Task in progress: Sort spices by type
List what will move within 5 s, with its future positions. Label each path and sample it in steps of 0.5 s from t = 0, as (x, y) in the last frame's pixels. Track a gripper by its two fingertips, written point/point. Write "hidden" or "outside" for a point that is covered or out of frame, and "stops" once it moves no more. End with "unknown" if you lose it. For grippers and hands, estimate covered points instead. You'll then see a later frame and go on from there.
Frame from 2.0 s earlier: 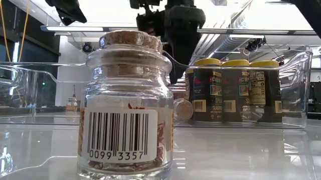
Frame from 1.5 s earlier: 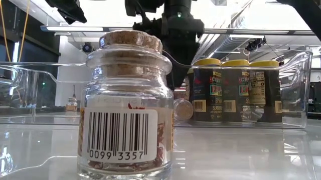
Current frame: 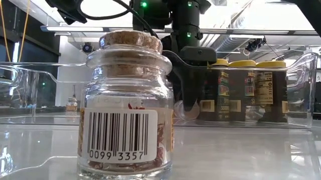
small glass jar with cork: (187, 109) (175, 83) (163, 57) (147, 24) (123, 4) hidden hidden hidden hidden (101, 3) hidden
clear plastic bin: (163, 93) (160, 93) (157, 93) stops
black seasoning jar with yellow lid: (214, 91) (211, 91) (207, 91) stops
black seasoning jar with yellow lid: (243, 91) (239, 91) (236, 91) stops
black seasoning jar with yellow lid: (272, 92) (268, 92) (265, 92) stops
robot's left gripper: (86, 22)/(86, 22) (86, 22)/(86, 22) (84, 23)/(84, 23) (104, 13)/(103, 13) (114, 1)/(109, 9) outside outside outside outside (111, 7)/outside outside
robot's right gripper: (188, 131)/(180, 125) (183, 130)/(178, 125) (157, 83)/(155, 84) (140, 17)/(144, 31) outside/(123, 13) outside outside outside outside outside outside

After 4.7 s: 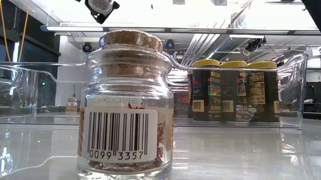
small glass jar with cork: (101, 3) hidden (108, 1) (107, 1) hidden hidden (115, 1) hidden hidden hidden (121, 1)
robot's left gripper: (116, 4)/outside outside outside outside outside outside outside outside outside outside outside

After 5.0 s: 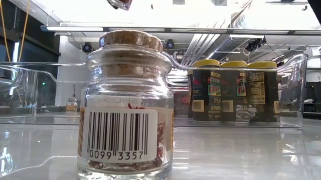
robot's left gripper: outside outside outside outside outside outside (103, 48)/(107, 46) (84, 81)/(88, 81) (88, 84)/(88, 84) (88, 83)/(88, 83) (80, 85)/(80, 85)
robot's right gripper: outside (115, 28)/(117, 35) (110, 77)/(111, 79) (115, 99)/(116, 98) (124, 92)/(123, 92) (120, 60)/(120, 64) (148, 42)/(150, 47) (194, 23)/(194, 23) (241, 25)/(241, 25) (245, 28)/(245, 28) (246, 28)/(246, 28)

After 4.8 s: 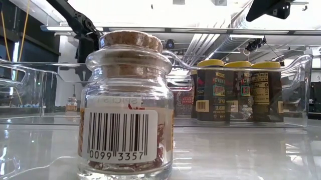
robot's left gripper: (84, 86)/(84, 86) (69, 83)/(69, 83) (72, 89)/(72, 89) (77, 97)/(77, 97) (82, 98)/(82, 98) (100, 98)/(100, 98) (106, 91)/(106, 91) (112, 54)/(112, 54) (107, 65)/(102, 62) (110, 84)/(103, 86) (107, 93)/(101, 90)

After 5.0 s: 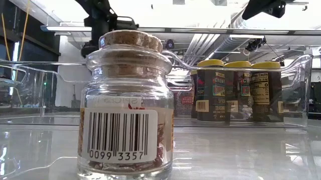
robot's left gripper: (107, 93)/(101, 90) (106, 101)/(98, 102) (107, 107)/(98, 109) (110, 101)/(106, 102) (114, 51)/(112, 47) (100, 60)/(88, 57) (100, 100)/(89, 100) (107, 98)/(100, 98) (108, 98)/(99, 97) (107, 97)/(95, 97) (107, 79)/(94, 80)

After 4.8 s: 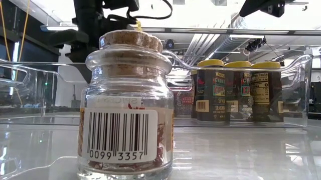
robot's left gripper: (108, 87)/(95, 89) (100, 65)/(85, 61) (75, 6)/outside outside outside outside outside outside outside outside outside
robot's right gripper: (239, 23)/(239, 23) (239, 23)/(239, 23) (239, 23)/(239, 23) (239, 23)/(239, 23) (239, 23)/(239, 23) (239, 22)/(239, 22) (245, 21)/(245, 21) stops

